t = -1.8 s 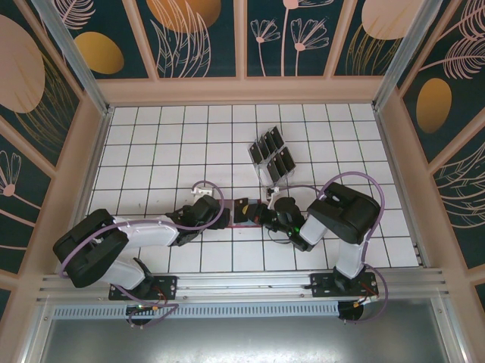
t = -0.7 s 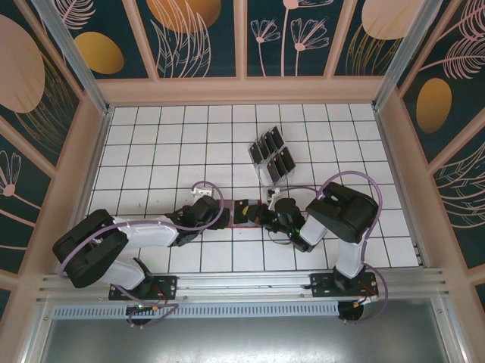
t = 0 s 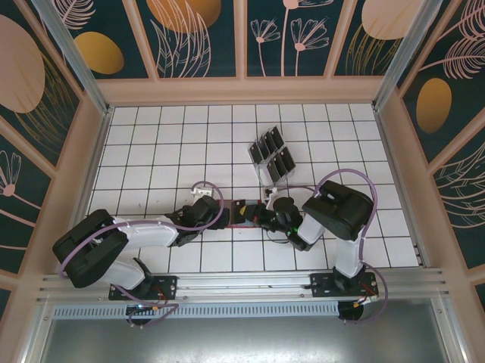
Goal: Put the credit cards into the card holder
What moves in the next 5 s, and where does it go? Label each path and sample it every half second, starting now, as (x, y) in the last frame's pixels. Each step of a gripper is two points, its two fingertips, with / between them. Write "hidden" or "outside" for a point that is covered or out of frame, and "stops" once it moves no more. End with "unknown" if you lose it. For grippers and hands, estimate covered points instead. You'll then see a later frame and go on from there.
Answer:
black credit card: (239, 212) (239, 212) (240, 211) (240, 211) (239, 211) (233, 212) (233, 212) (233, 213) (231, 213) stops
robot's left gripper: (198, 210)/(223, 212) (198, 210)/(223, 212) (198, 210)/(223, 212) (194, 213)/(219, 215) (192, 214)/(217, 215) (192, 214)/(217, 214) (190, 214)/(216, 215) stops
robot's right gripper: (242, 210)/(242, 210) (240, 208)/(242, 210) (238, 203)/(244, 206) (238, 200)/(246, 203) (238, 204)/(244, 205) (229, 206)/(238, 206) (232, 201)/(242, 202) (235, 204)/(241, 205) (236, 211)/(239, 212) (232, 213)/(235, 213) (234, 206)/(239, 207)

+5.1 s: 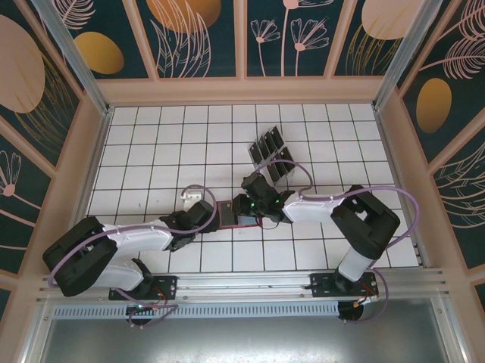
black credit card: (229, 213) (228, 213) (226, 213) (226, 213) (224, 213) (224, 213) (225, 213) (225, 213) (224, 213) (222, 214) (219, 215)
robot's left gripper: (186, 215)/(212, 215) (186, 214)/(212, 214) (186, 214)/(212, 213) (181, 208)/(207, 206) (183, 211)/(208, 209) (182, 211)/(208, 209) (184, 206)/(210, 204) (187, 201)/(214, 199) (189, 201)/(216, 199) (191, 203)/(217, 202) (199, 211)/(223, 213)
robot's right gripper: (235, 206)/(240, 206) (235, 209)/(238, 209) (232, 210)/(235, 210) (232, 210)/(235, 210) (230, 209)/(233, 210) (226, 208)/(232, 209) (230, 195)/(239, 196) (241, 202)/(250, 203) (236, 202)/(246, 203) (230, 202)/(239, 204) (229, 201)/(238, 204)

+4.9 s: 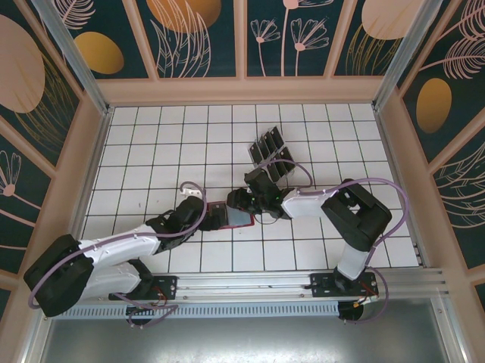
robot's left gripper: (196, 210)/(221, 211) (205, 211)/(229, 214) (206, 211)/(230, 214) (205, 211)/(226, 213) (205, 211)/(226, 213) (204, 211)/(226, 213) (201, 211)/(224, 213) (181, 204)/(206, 199) (179, 207)/(203, 200) (179, 209)/(203, 202) (182, 210)/(209, 206)
robot's right gripper: (229, 201)/(238, 204) (229, 201)/(238, 204) (229, 201)/(238, 204) (232, 202)/(241, 205) (233, 205)/(242, 208) (238, 210)/(247, 213) (233, 211)/(242, 213) (216, 203)/(225, 206) (211, 206)/(221, 208) (207, 203)/(218, 205) (233, 200)/(246, 199)

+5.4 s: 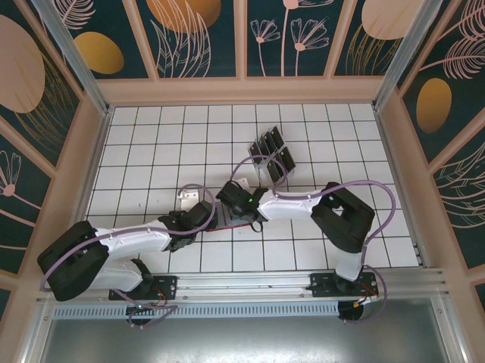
robot's left gripper: (183, 213)/(209, 211) (185, 214)/(211, 213) (189, 212)/(215, 211) (190, 211)/(216, 210) (190, 212)/(216, 210) (188, 215)/(213, 212) (188, 210)/(215, 207) (180, 202)/(206, 198) stops
robot's right gripper: (236, 207)/(249, 203) (246, 206)/(255, 204) (264, 209)/(264, 209) (265, 210)/(265, 210) (264, 209)/(267, 212) (264, 194)/(272, 197) (265, 156)/(275, 158) (252, 145)/(261, 145) stops

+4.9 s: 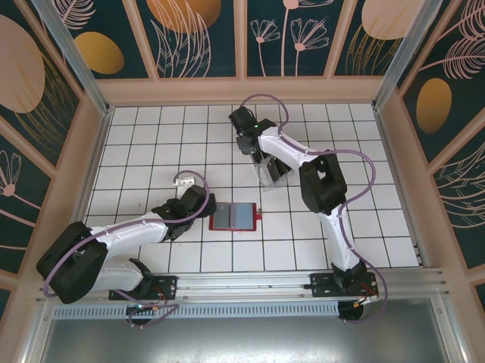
black credit card: (256, 154) (256, 154) (256, 154) (256, 154) (254, 154) (255, 154) (256, 152) (254, 150) (248, 147) (240, 155) (238, 192)
robot's right gripper: (250, 146)/(258, 143) (252, 151)/(260, 148) (253, 146)/(261, 143) (253, 148)/(261, 145) (254, 148)/(258, 147) (254, 149)/(257, 148) (254, 149)/(256, 148) (255, 146)/(255, 146) (255, 139)/(255, 139) (238, 147)/(238, 147) (237, 192)/(237, 192)

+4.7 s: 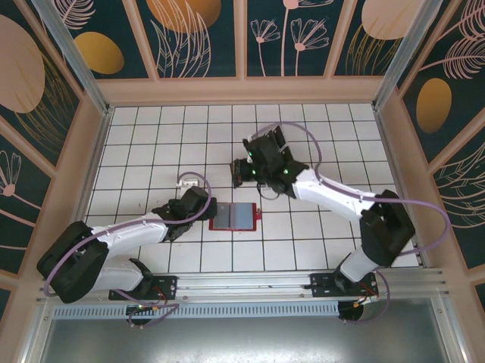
black credit card: (236, 175) (239, 203) (241, 205) (239, 206) (239, 208) (238, 211) (236, 212) (234, 213) stops
robot's left gripper: (184, 202)/(210, 201) (188, 204)/(214, 205) (190, 209)/(216, 211) (188, 213)/(214, 214) stops
robot's right gripper: (237, 167)/(237, 167) (243, 197)/(243, 197) (246, 199)/(246, 199) (244, 200)/(244, 200) (243, 202)/(243, 202) (242, 204)/(242, 204) (240, 207)/(240, 207) (237, 207)/(237, 207) (237, 208)/(237, 208) (238, 210)/(238, 210) (233, 210)/(233, 210)

